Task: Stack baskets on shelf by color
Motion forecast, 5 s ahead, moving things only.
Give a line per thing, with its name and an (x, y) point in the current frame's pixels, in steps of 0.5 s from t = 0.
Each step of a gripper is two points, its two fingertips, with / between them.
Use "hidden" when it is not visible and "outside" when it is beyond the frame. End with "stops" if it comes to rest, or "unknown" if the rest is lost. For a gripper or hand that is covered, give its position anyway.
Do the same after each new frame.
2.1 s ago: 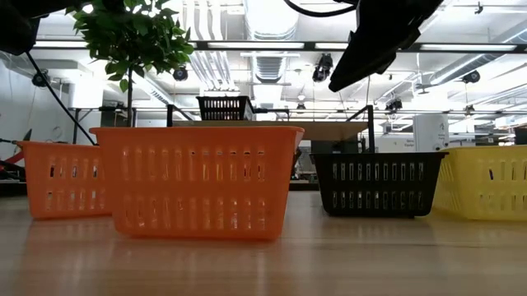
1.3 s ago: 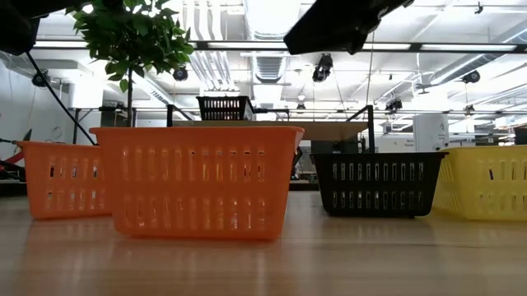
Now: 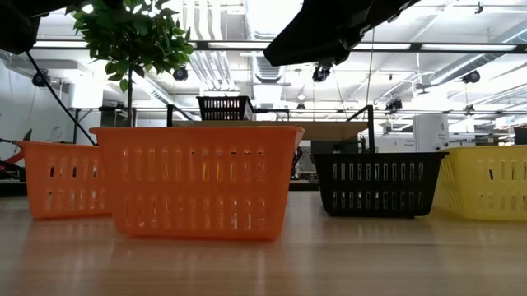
yellow plastic basket: hidden hidden hidden hidden hidden hidden hidden hidden (413, 122) (356, 57) (308, 72)
robot's right gripper: (265, 56)/(269, 62) (257, 42)/(258, 43) (255, 44)/(258, 48) (248, 57)/(256, 64) (326, 90)/(338, 99) (406, 138)/(418, 132) (416, 181)/(428, 172) (424, 180)/(425, 179) (408, 106)/(408, 106) outside (301, 28)/(301, 28)

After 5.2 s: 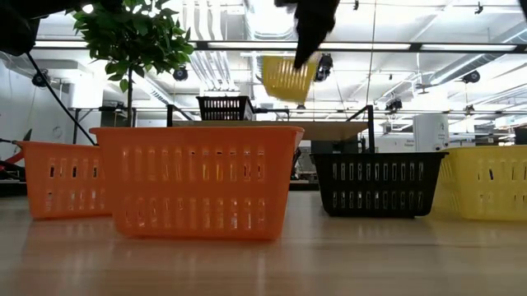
yellow plastic basket: (288, 78) (275, 107) (268, 106) (271, 105) stops
red plastic basket: (198, 182) (198, 182) (198, 182) (198, 182) (198, 182) (198, 182) (198, 182) (198, 182) (198, 182) (198, 181) (227, 66)
black plastic basket: (226, 109) (219, 109) (215, 109) (215, 109) (215, 109) (215, 109) (215, 109) (215, 109) hidden hidden (215, 109)
red plastic basket: (85, 180) (85, 180) (85, 180) (85, 180) (85, 180) (85, 180) (85, 180) (85, 180) (85, 180) (78, 179) (71, 179)
robot's right gripper: (295, 72)/(295, 72) (283, 109)/(283, 109) (276, 104)/(276, 104) (277, 102)/(277, 102) (277, 103)/(277, 102) (275, 92)/(277, 92) (264, 14)/(264, 25) outside/(226, 37) (159, 116)/(179, 138) (182, 166)/(183, 167) (222, 6)/(222, 7)

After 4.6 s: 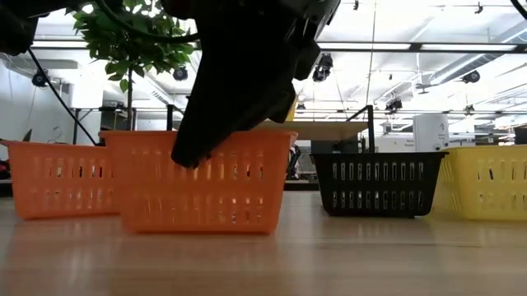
red plastic basket: (198, 181) (235, 37) (272, 36) (306, 50) (321, 81) (326, 98) (329, 106) stops
robot's right gripper: (182, 163)/(182, 163) outside outside (304, 37)/(304, 37) (321, 69)/(321, 69) (324, 88)/(324, 88) (326, 99)/(326, 99) (328, 94)/(327, 94) (340, 50)/(339, 54) (282, 1)/(280, 7) (237, 54)/(236, 57)

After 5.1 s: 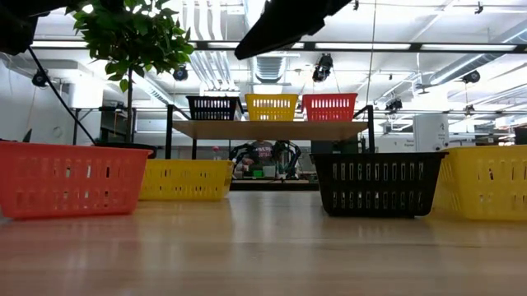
yellow plastic basket: (183, 179) (183, 179) (183, 179) (181, 179) (190, 178) (220, 140) (264, 62) (278, 24) (273, 65) (271, 80) (270, 86)
robot's right gripper: (236, 53)/(235, 56) (248, 83)/(242, 78) (243, 112)/(237, 107) (234, 160)/(227, 150) (213, 181)/(206, 173) (208, 117)/(208, 117) (253, 10)/(253, 10) outside (261, 51)/(261, 51) (260, 66)/(260, 66) (257, 77)/(257, 77)

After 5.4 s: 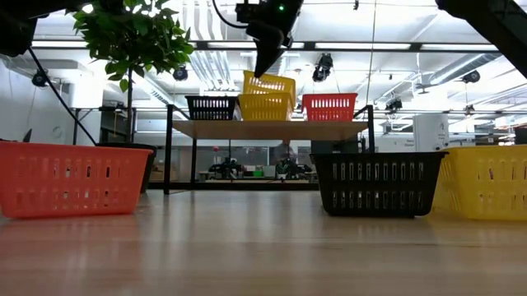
yellow plastic basket: (269, 90) (270, 99) (270, 104) stops
robot's left gripper: outside outside outside outside outside outside outside outside outside outside (173, 63)/(173, 62)
robot's right gripper: (257, 78)/(257, 78) (259, 77)/(262, 77) (261, 31)/(262, 33) (303, 62)/(303, 61) (335, 40)/(334, 40) (352, 26)/(351, 27) (365, 48)/(364, 49) (380, 55)/(379, 56) (380, 57)/(379, 58) (379, 63)/(378, 63) (380, 69)/(379, 70)

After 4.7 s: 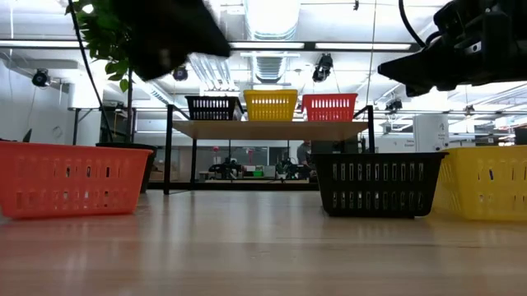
black plastic basket: hidden hidden hidden hidden hidden hidden hidden (40, 16) (152, 14) (215, 40) (213, 67)
robot's left gripper: (225, 51)/(226, 50) (107, 63)/(107, 61) outside outside outside outside outside outside outside (211, 35)/(211, 35) (211, 64)/(211, 64)

